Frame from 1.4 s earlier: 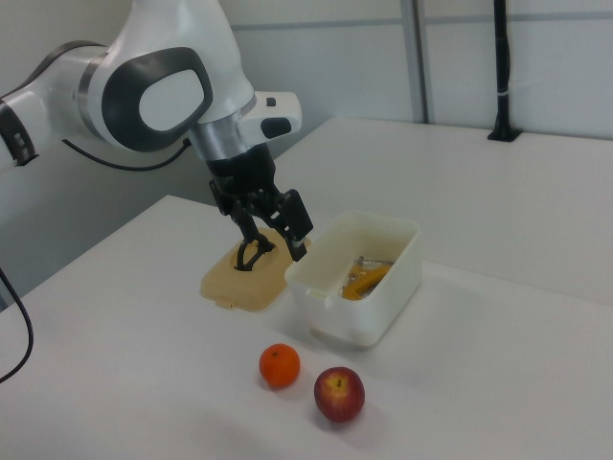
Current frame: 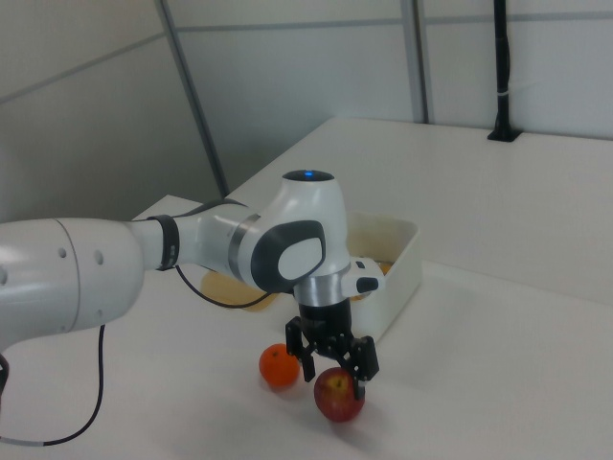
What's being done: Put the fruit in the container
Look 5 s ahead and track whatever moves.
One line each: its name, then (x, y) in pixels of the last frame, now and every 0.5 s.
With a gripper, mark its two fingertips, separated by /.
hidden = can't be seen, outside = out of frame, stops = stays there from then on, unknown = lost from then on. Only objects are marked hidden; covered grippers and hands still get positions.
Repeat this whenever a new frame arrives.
red apple: (339, 394) (337, 391) (340, 373) (348, 344) (355, 314) (358, 302) stops
orange: (280, 365) (280, 365) (280, 365) (280, 365) (280, 365) (280, 365) (280, 365) (280, 363) (282, 359) (306, 313) (336, 257)
gripper: (359, 396)/(313, 380) (356, 399)/(311, 385) (363, 362)/(322, 351) (355, 262)/(316, 256) (365, 241)/(327, 235) (344, 267)/(301, 266) (306, 340)/(259, 341) (300, 366)/(254, 366) (295, 367)/(260, 369) (305, 292)/(268, 294) (345, 253)/(317, 246)

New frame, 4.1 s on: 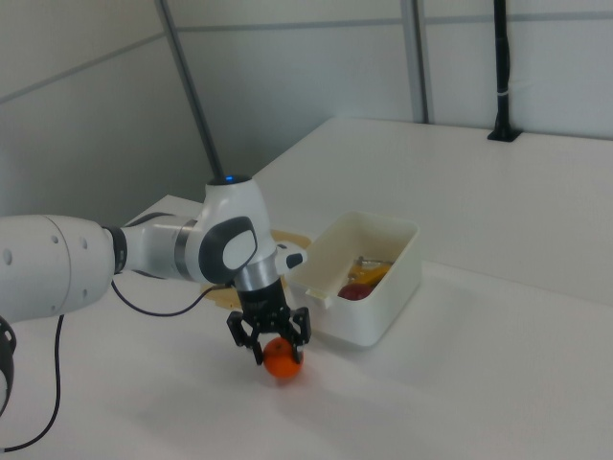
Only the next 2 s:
orange: (283, 357) (312, 301) (342, 245) (353, 248) (364, 250)
gripper: (297, 363)/(263, 364) (309, 274)/(272, 277) (350, 258)/(322, 249) (344, 258)/(307, 246) (294, 272)/(254, 259)

